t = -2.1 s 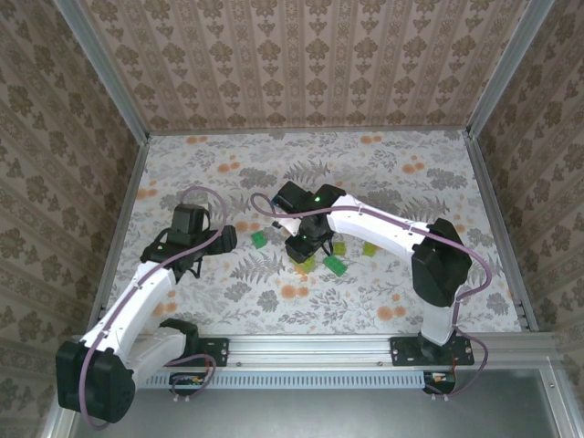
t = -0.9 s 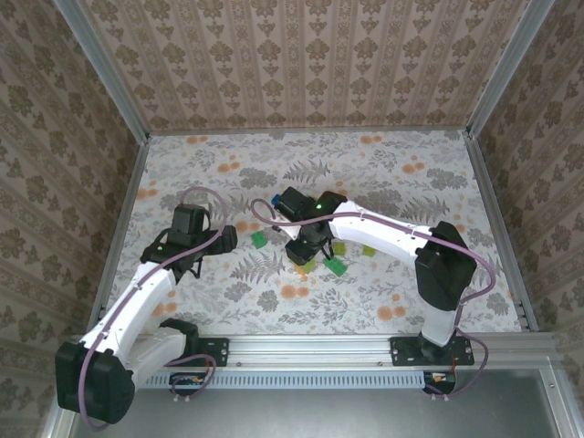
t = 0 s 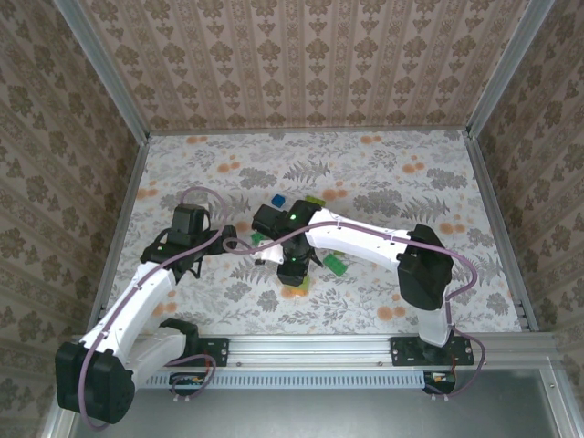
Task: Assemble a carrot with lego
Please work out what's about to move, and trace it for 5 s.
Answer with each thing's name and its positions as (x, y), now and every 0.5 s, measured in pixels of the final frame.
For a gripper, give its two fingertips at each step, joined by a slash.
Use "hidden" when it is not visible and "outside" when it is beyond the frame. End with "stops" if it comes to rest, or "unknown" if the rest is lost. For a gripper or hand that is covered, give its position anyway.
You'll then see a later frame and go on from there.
robot's left gripper: (199, 238)/(229, 234) (199, 238)/(229, 234) (199, 238)/(229, 234) (203, 233)/(233, 230) (204, 225)/(233, 225) (205, 225)/(233, 225) (205, 225)/(233, 226) (212, 224)/(239, 227) (260, 243)/(276, 268) (278, 253)/(290, 284) (291, 263)/(301, 294)
robot's right gripper: (292, 280)/(295, 269) (295, 283)/(298, 270) (295, 291)/(299, 268) (302, 247)/(317, 221) (365, 244)/(391, 242) (358, 242)/(381, 244) (362, 248)/(379, 250) (364, 247)/(376, 249) (363, 245)/(373, 246) (361, 247)/(370, 247) (358, 244)/(367, 244)

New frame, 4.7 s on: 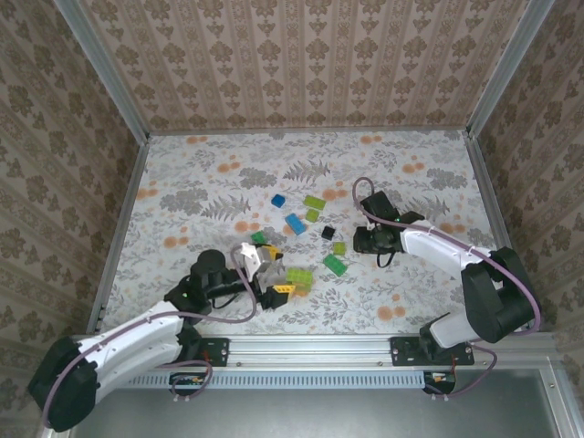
robot's left gripper: (282, 256)/(294, 286) (293, 267)/(303, 299) (293, 268)/(303, 300) (294, 263)/(302, 291) (298, 266)/(302, 289) (301, 271)/(303, 285) (302, 270)/(304, 282) stops
robot's right gripper: (360, 245)/(369, 245) (359, 245)/(368, 246) (359, 249)/(368, 249) (351, 246)/(360, 245) (347, 247)/(357, 247) (342, 251)/(352, 250) (328, 255)/(338, 255) (313, 265)/(323, 264) stops

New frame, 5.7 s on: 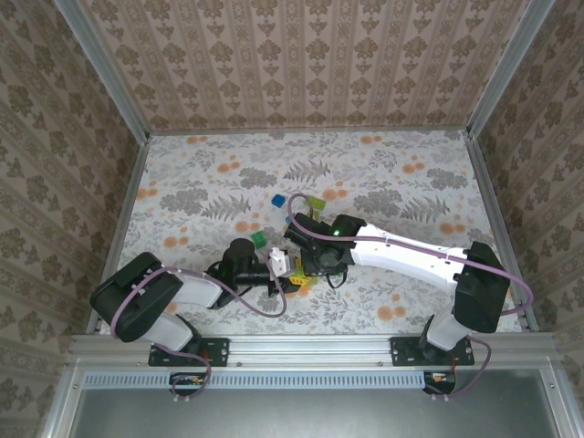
small lime lego brick: hidden (315, 269) (315, 269) (315, 269) hidden hidden (316, 267) (316, 263) (316, 256) (313, 252) (306, 249)
robot's left gripper: (305, 269)/(306, 279) (305, 269)/(307, 279) (305, 269)/(307, 279) (306, 269)/(307, 279) (307, 268)/(308, 278) (305, 266)/(308, 282) (301, 259)/(306, 291) (295, 260)/(303, 292) stops
robot's right gripper: (312, 269)/(323, 268) (312, 269)/(323, 268) (312, 269)/(323, 268) (309, 270)/(328, 267) (310, 267)/(331, 265) (330, 278)/(351, 276) (330, 280)/(350, 277) (332, 276)/(352, 274) (333, 266)/(352, 265) (331, 256)/(350, 256) (323, 246)/(341, 245)

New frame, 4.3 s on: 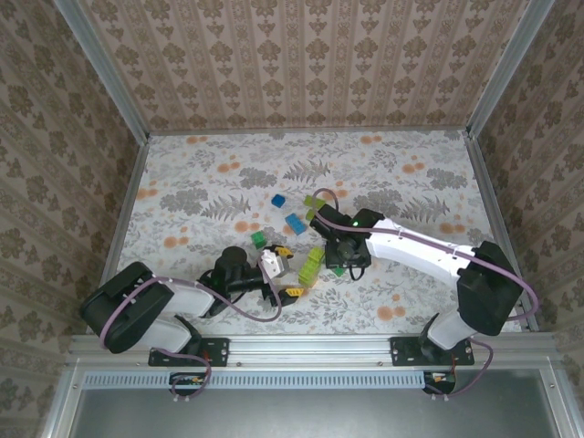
small lime lego brick: (316, 254) (310, 250) (299, 250) stops
robot's left gripper: (292, 257)/(302, 288) (292, 259)/(302, 290) (293, 258)/(303, 289) (294, 257)/(304, 287) (294, 255)/(304, 285) (294, 255)/(304, 285) (295, 254)/(305, 284) (293, 252)/(303, 281) (297, 242)/(305, 273) (304, 245)/(307, 270) (305, 254)/(306, 265)
robot's right gripper: (335, 261)/(354, 260) (327, 250)/(345, 249) (316, 245)/(334, 243) (310, 238)/(328, 235) (333, 244)/(351, 242) (331, 245)/(350, 244) (333, 248)/(348, 246) (335, 248)/(346, 247) (339, 245)/(350, 244) (341, 242)/(352, 241) (339, 246)/(349, 245)

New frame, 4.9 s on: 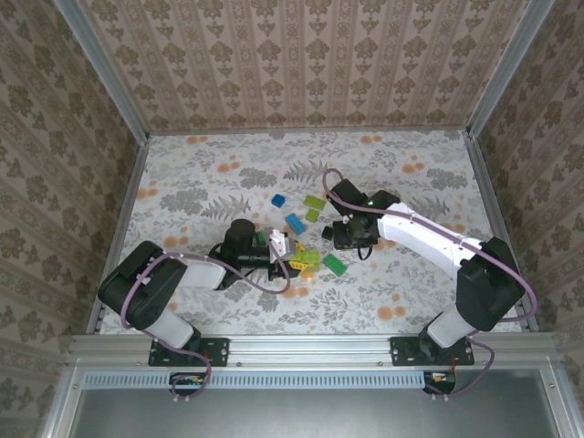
robot's right gripper: (341, 243)/(352, 242) (329, 245)/(339, 244) (317, 242)/(327, 241) (317, 250)/(327, 249) (317, 252)/(327, 251) (316, 252)/(326, 251) (315, 252)/(326, 251) (315, 253)/(326, 251) (311, 255)/(329, 252) (309, 246)/(329, 244) (327, 240)/(347, 239)

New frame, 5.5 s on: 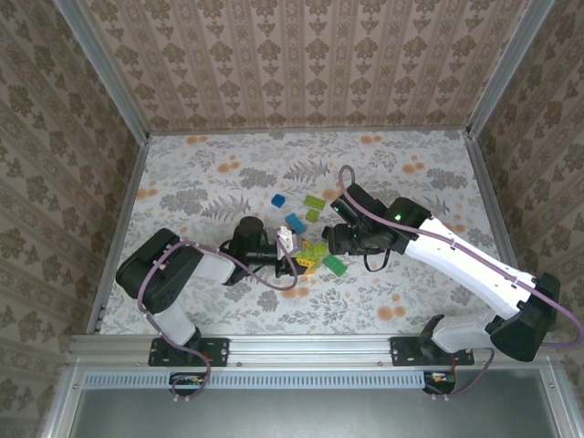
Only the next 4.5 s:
lime and orange lego assembly: (308, 258) (283, 232) (258, 205) (237, 188) (229, 185) (229, 186) (231, 186) (234, 189) stops
small lime lego brick: (297, 248) (270, 219) (243, 189) hidden hidden hidden hidden hidden (230, 173) (230, 173)
small lime lego brick: (320, 248) (292, 216) (263, 184) (241, 166) (234, 166) (235, 169) (238, 171) (244, 174) stops
robot's left gripper: (312, 251)/(313, 263) (303, 242)/(305, 252) (267, 203)/(273, 207) (225, 173)/(233, 173) (229, 183)/(236, 182) (227, 178)/(234, 177) (230, 183)/(238, 180) (227, 187)/(242, 182) (206, 185)/(228, 178) (161, 175)/(193, 167)
robot's right gripper: (336, 244)/(356, 243) (341, 244)/(360, 243) (344, 242)/(363, 240) (335, 244)/(353, 241) (332, 248)/(349, 245) (331, 250)/(347, 246) (330, 253)/(346, 249) (330, 257)/(346, 253) (320, 261)/(337, 256) (265, 249)/(286, 237)

